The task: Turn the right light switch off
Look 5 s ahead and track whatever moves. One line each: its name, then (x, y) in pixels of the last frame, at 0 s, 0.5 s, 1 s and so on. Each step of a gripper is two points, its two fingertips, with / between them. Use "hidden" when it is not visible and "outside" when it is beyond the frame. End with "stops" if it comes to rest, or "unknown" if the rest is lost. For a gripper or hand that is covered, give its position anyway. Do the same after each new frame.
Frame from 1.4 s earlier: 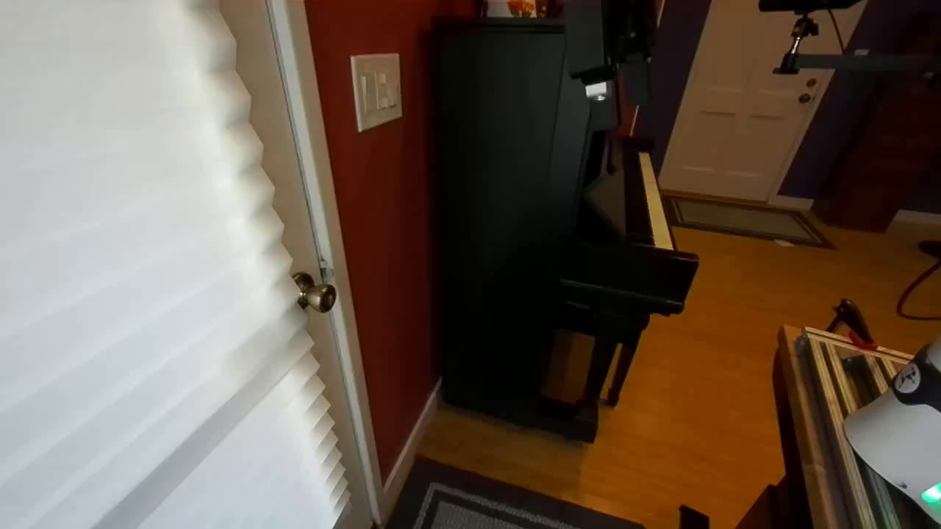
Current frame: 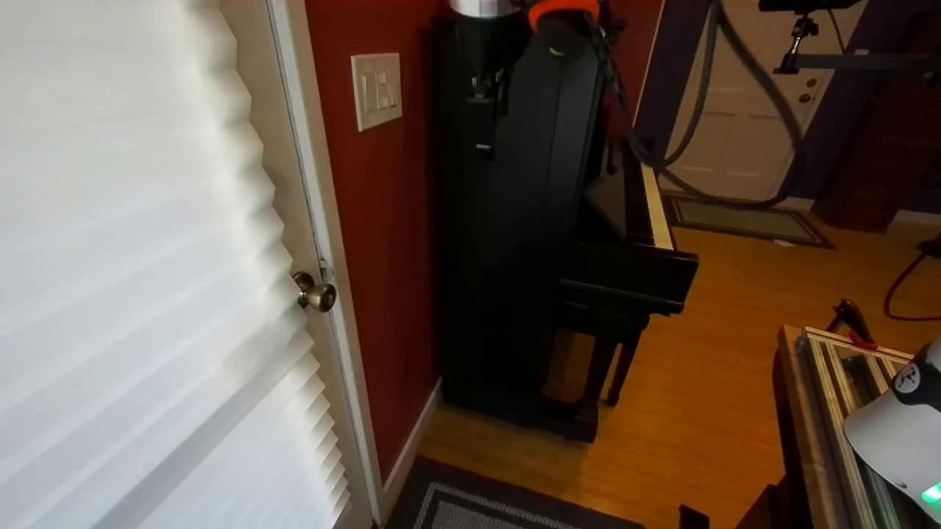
gripper: (499, 112)/(484, 156) (462, 81)/(461, 128) (457, 77)/(458, 123) (451, 37)/(448, 88) (444, 19)/(448, 72) (441, 20)/(445, 73) (429, 29)/(434, 70) (427, 50)/(428, 64) (419, 65)/(419, 66) (415, 69)/(415, 69) (402, 66)/(403, 67)

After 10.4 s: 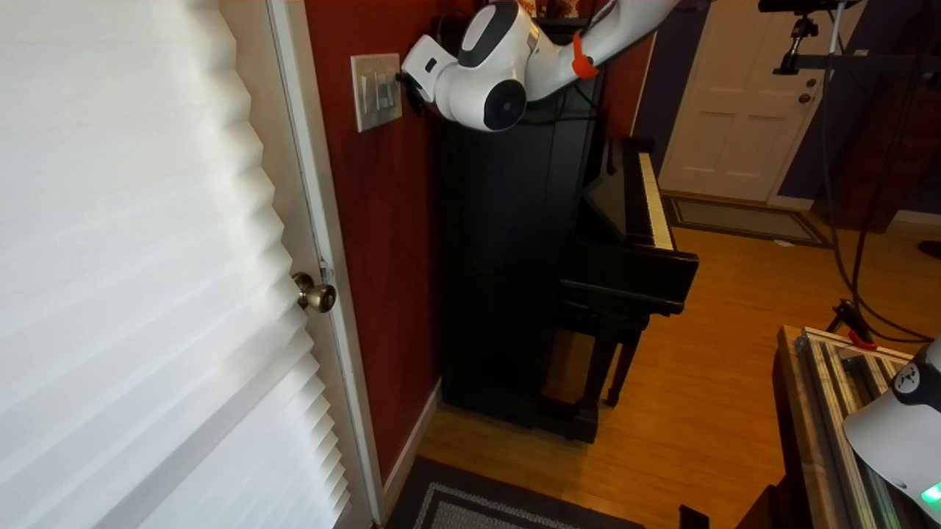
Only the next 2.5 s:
gripper: (404, 70)/(404, 70) (404, 70)/(404, 70) (404, 70)/(404, 70) (404, 80)/(404, 80) (405, 80)/(405, 80) (425, 63)/(425, 63)

